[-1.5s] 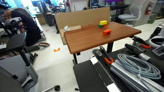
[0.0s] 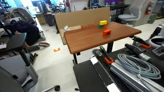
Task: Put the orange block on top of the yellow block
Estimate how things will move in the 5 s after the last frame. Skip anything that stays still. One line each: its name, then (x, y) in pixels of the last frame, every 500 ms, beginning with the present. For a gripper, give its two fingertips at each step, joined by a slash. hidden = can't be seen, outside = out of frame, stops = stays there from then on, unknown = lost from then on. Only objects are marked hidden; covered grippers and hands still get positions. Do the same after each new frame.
orange arch block: (107, 32) (107, 32) (107, 32) (107, 32) (107, 32) (107, 32) (109, 31) (111, 22) (110, 15) (108, 14) (107, 16)
gripper: outside (135, 4)/(123, 7) (123, 19)/(113, 23) (118, 25)/(108, 28) (115, 27)/(107, 31) (112, 29)/(104, 33) (113, 30)/(107, 33) (115, 20)/(109, 23) (114, 13)/(108, 16) (112, 13)/(106, 15) (111, 15)/(106, 17)

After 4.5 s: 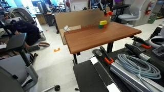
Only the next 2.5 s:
orange arch block: (108, 14) (107, 16) (105, 18) (104, 20) stops
gripper: (112, 13)/(106, 15) (111, 15)/(106, 17) (108, 17)/(103, 19) (107, 18)/(102, 20) (108, 16)/(101, 19) (115, 7)/(107, 10)

